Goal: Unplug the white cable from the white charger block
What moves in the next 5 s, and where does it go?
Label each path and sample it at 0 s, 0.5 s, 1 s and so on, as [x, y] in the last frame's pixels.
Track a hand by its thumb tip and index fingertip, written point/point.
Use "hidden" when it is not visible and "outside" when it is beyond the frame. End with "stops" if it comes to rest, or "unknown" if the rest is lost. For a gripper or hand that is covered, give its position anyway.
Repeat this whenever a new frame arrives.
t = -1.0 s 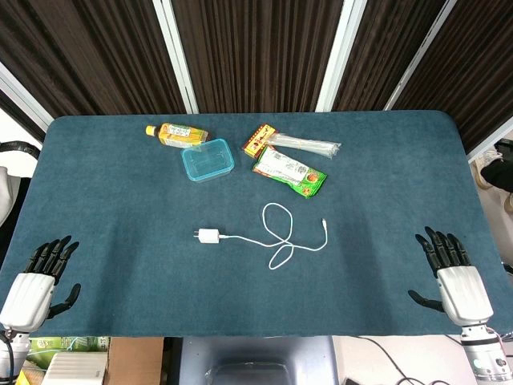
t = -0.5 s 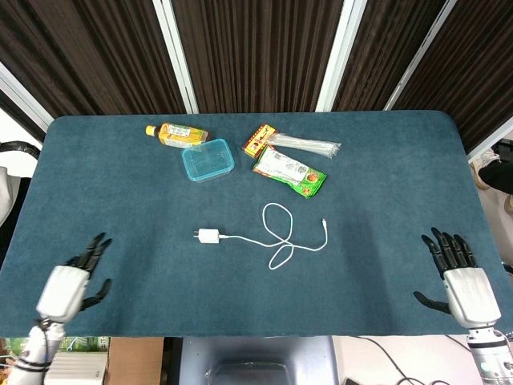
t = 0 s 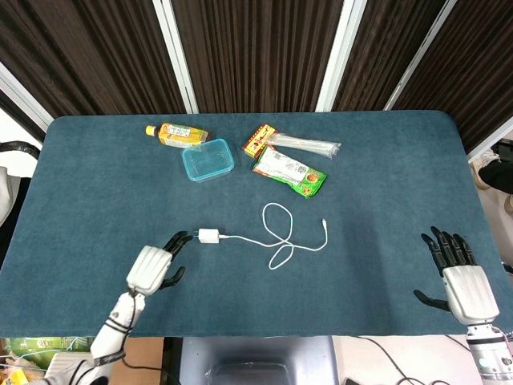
white charger block: [208, 236] [208, 236] [208, 236] [208, 237] [212, 239] [207, 251] [201, 259] [200, 260] [204, 262] [208, 264] [209, 264]
white cable: [279, 237] [279, 237] [279, 237] [279, 237] [279, 238] [274, 243] [270, 246] [269, 246] [271, 247] stops
left robot hand: [184, 268]/[193, 236] [205, 251]/[212, 225] [213, 247]/[218, 226] [215, 245]/[217, 227] [218, 247]/[219, 229] [212, 258]/[213, 240] [206, 266]/[208, 247] [205, 267]/[207, 249] [209, 269]/[211, 251] [213, 271]/[215, 253] [214, 271]/[216, 253]
right robot hand: [414, 291]/[422, 234] [413, 290]/[420, 234] [415, 291]/[422, 234] [417, 291]/[424, 234] [396, 294]/[400, 237] [326, 285]/[322, 249] [268, 272]/[265, 249] [239, 267]/[238, 250] [225, 268]/[225, 252] [220, 269]/[221, 256] [220, 269]/[222, 259]

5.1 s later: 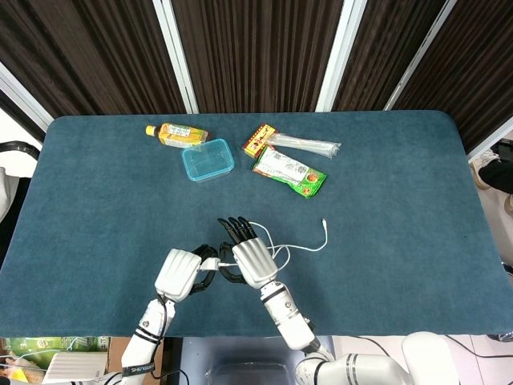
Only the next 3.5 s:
white charger block: [208, 264] [208, 264] [206, 261] [198, 256] [185, 250] stops
white cable: [273, 248] [274, 248] [274, 247] [278, 246] [289, 247] [295, 245] stops
left robot hand: [214, 271]/[216, 253] [214, 271]/[215, 252] [211, 269]/[213, 250] [203, 263]/[205, 245] [191, 257]/[192, 239] [187, 253]/[190, 236] [163, 257]/[169, 235] [108, 284]/[111, 249]
right robot hand: [220, 269]/[222, 259] [221, 268]/[223, 259] [224, 265]/[227, 258] [247, 256]/[250, 248] [285, 244]/[288, 235] [300, 240]/[301, 219] [338, 261]/[334, 219] [394, 295]/[396, 241]

